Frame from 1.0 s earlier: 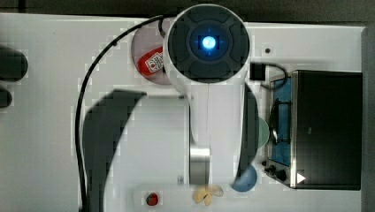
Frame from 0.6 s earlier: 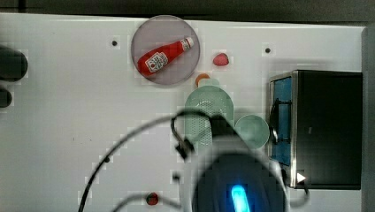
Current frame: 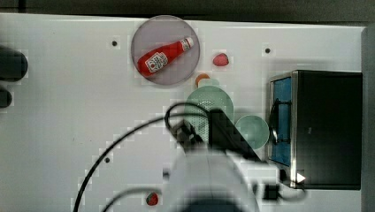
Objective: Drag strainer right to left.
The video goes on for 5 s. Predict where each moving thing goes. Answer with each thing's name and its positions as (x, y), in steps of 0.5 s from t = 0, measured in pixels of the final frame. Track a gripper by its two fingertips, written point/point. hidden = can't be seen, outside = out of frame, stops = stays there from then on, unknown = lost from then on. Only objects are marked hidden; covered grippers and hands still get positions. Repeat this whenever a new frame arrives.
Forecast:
green oval strainer: (209, 122) (209, 122) (209, 122) (208, 122) (199, 124) (186, 125) (162, 125) (138, 123) (121, 121) (107, 121) (88, 122)
gripper: (216, 170)/(190, 134) (201, 158)/(191, 130) (193, 137)/(188, 112) (192, 133)/(190, 110) (183, 139)/(181, 115) (174, 141)/(174, 118) (148, 137)/(149, 114) (125, 140)/(124, 117) (106, 135)/(106, 111) (98, 130)/(99, 107) (76, 131)/(77, 107)

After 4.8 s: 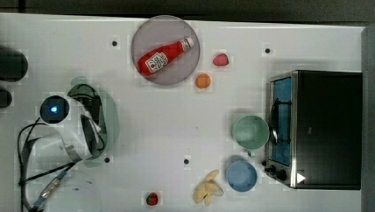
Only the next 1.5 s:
green oval strainer: (90, 122) (85, 124) (81, 125) (83, 125)
gripper: (85, 131)/(87, 108) (67, 134)/(68, 110) (70, 142)/(69, 118) (74, 122)/(63, 95)

